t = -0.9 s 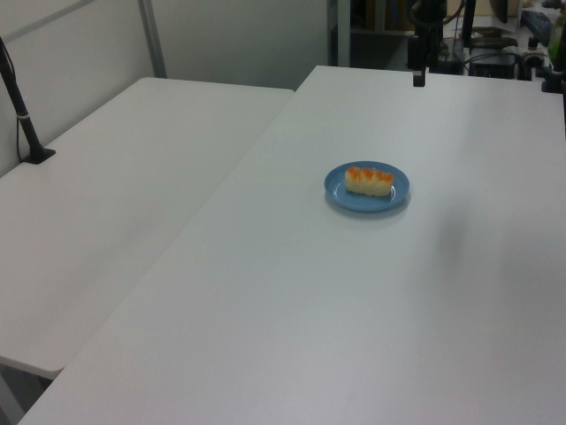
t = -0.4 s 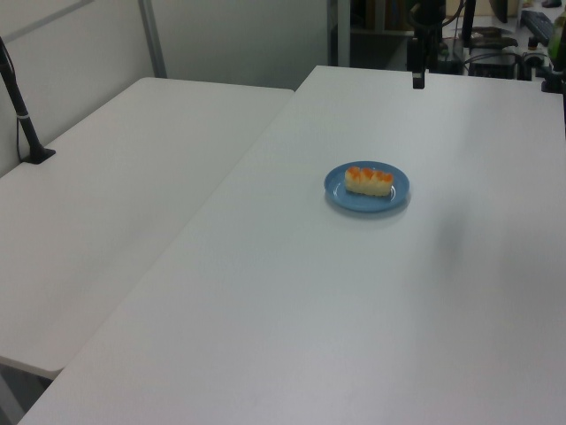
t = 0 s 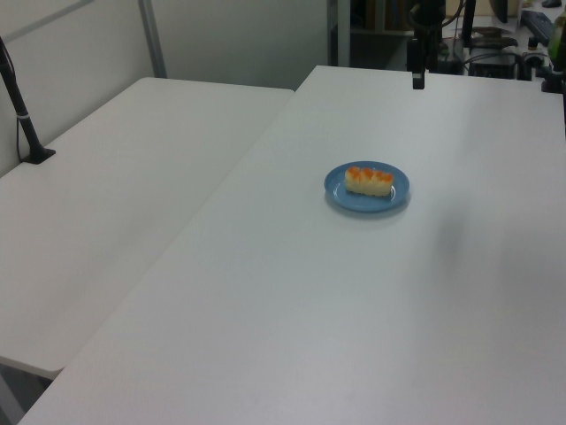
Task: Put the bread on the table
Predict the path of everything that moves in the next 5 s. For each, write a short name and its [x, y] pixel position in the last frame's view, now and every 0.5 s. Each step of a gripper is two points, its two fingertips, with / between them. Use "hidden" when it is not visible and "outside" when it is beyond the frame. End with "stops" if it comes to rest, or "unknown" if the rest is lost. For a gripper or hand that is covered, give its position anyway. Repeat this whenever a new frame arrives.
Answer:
small bread loaf: [369, 182] [369, 182] [369, 182] [366, 181] [364, 178] [366, 152] [352, 167] [345, 215] [354, 246] stops
gripper: [432, 70]/[419, 89] [433, 67]/[421, 85] [397, 123]/[385, 143] [380, 165]/[369, 187] [375, 174]/[366, 189] [375, 148]/[370, 155] [359, 164]/[355, 171] [352, 207]/[346, 216] [362, 241]/[356, 253] [372, 195]/[360, 221] [410, 97]/[393, 116]

